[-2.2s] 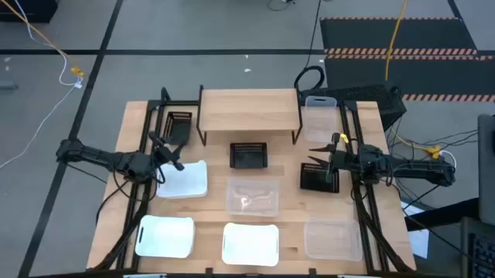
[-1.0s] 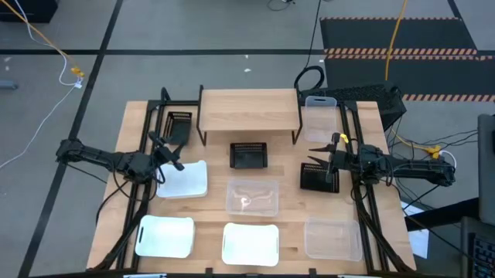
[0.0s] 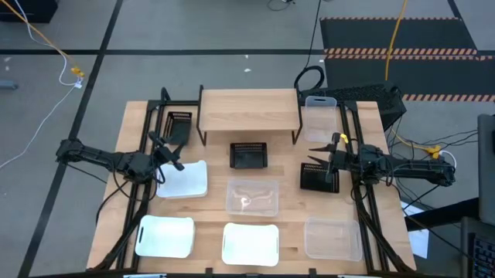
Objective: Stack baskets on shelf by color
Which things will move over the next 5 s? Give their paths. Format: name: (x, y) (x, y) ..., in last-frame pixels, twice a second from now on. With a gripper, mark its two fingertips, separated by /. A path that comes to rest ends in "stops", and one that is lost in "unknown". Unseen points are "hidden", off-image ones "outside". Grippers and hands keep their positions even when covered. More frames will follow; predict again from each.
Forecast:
black slotted basket: (319, 178) (319, 178) (319, 178) (319, 178) (319, 178) (319, 178) (319, 178) (318, 176) (298, 148) (279, 109) (284, 104)
robot's right gripper: (307, 158)/(308, 152) (310, 153)/(312, 147) (308, 154)/(308, 150) (304, 161)/(305, 157) (306, 171)/(307, 164) (313, 175)/(310, 168) (344, 187)/(338, 182) (335, 181)/(329, 177) (308, 195)/(308, 195) (275, 111)/(275, 111) (283, 118)/(283, 118)

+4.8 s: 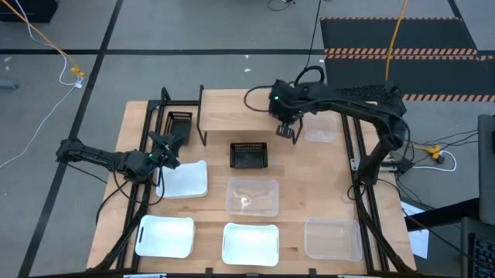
black slotted basket: (248, 155) (248, 155) (248, 155) (248, 155) (248, 155) (244, 155) (242, 155) (241, 154) (250, 137) (267, 83) (274, 80)
robot's right gripper: (281, 118)/(281, 118) (284, 122)/(285, 119) (282, 121)/(283, 116) (270, 130)/(269, 125) (268, 158)/(264, 155) (266, 162)/(262, 159) (260, 160)/(256, 157) (258, 163)/(254, 161) (257, 164)/(256, 164) (267, 105)/(267, 105) (274, 94)/(274, 94)

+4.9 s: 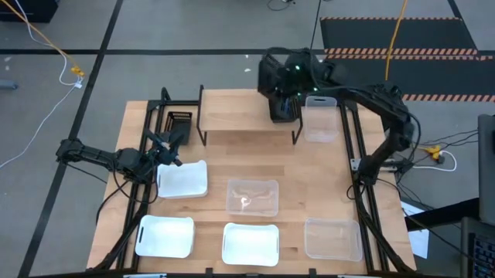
black slotted basket: (271, 77) (283, 91) (284, 97) (284, 101) stops
robot's left gripper: (179, 129)/(184, 135) (179, 129)/(185, 135) (179, 129)/(185, 135) (179, 129)/(185, 135) (179, 129)/(185, 135) (178, 128)/(184, 134) (179, 129)/(186, 137) (181, 132)/(184, 138) (188, 137)/(191, 142) (180, 141)/(186, 145) (179, 142)/(187, 149)
robot's right gripper: (268, 94)/(268, 94) (280, 103)/(280, 103) (282, 113)/(282, 113) (280, 118)/(280, 117) (274, 110)/(276, 102) (259, 129)/(259, 121) (277, 144)/(277, 136) (279, 154)/(278, 146) (280, 157)/(279, 148) stops

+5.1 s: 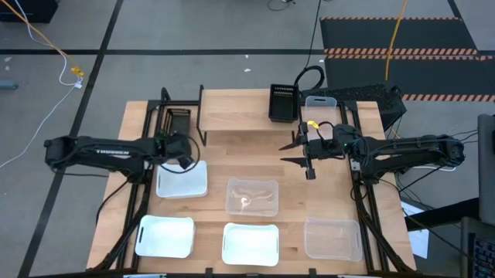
black slotted basket: (176, 125) (175, 124) (173, 122) (172, 121) (172, 121) (172, 120) (170, 120) (167, 118) (162, 113) (197, 114) (218, 183)
robot's left gripper: (178, 141)/(186, 149) (179, 143)/(182, 145) (184, 138)/(184, 138) (181, 137)/(187, 144) (176, 137)/(181, 142) (177, 137)/(177, 137) (176, 130)/(178, 132) (170, 133)/(177, 138) (176, 132)/(176, 132) (195, 136)/(196, 136) (206, 195)/(206, 195)
robot's right gripper: (280, 158)/(279, 149) (280, 158)/(279, 150) (280, 158)/(279, 150) (280, 159)/(279, 151) (280, 159)/(279, 151) (280, 159)/(279, 151) (280, 159)/(279, 151) (280, 159)/(279, 151) (280, 159)/(279, 151) (281, 161)/(279, 153) (272, 173)/(268, 166)

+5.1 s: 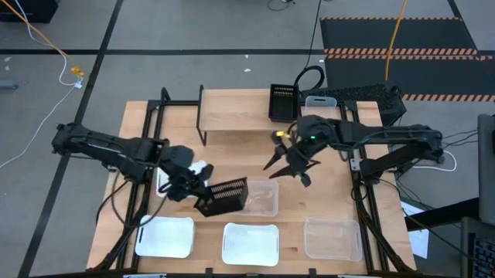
black slotted basket: (222, 197) (233, 179) (243, 161) (254, 144) (281, 92) (286, 87) (286, 94) (285, 100) stops
robot's left gripper: (209, 199)/(209, 199) (220, 199)/(219, 199) (227, 190)/(227, 190) (235, 133)/(237, 146) (214, 102)/(224, 116) (209, 99)/(220, 111) (207, 98)/(218, 109) (207, 98)/(217, 109) (193, 117)/(203, 128) (192, 151)/(203, 158) (199, 168)/(210, 172)
robot's right gripper: (269, 176)/(264, 169) (260, 190)/(252, 182) (259, 190)/(258, 189) (270, 138)/(270, 138) (281, 102)/(281, 102) (282, 111)/(282, 111) (285, 115)/(285, 112) (283, 115)/(285, 108) (279, 129)/(281, 122) (281, 139)/(283, 131) (288, 140)/(290, 132)

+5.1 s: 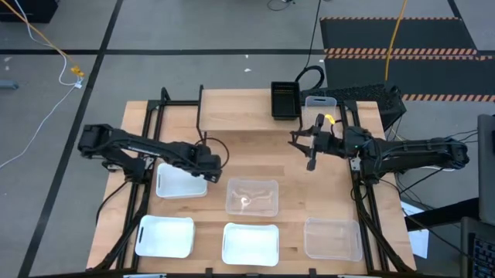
white plastic basket: (182, 179) (176, 179) (172, 155) (179, 116) (206, 109) (233, 102) (250, 102) stops
robot's left gripper: (199, 169)/(210, 173) (204, 176)/(205, 176) (180, 160)/(180, 160) (194, 109)/(195, 110) (246, 120)/(246, 120) (248, 117)/(248, 118) (255, 117)/(255, 120) (244, 110)/(245, 116) (200, 154)/(204, 158) (193, 218)/(198, 219) (193, 224)/(198, 225)

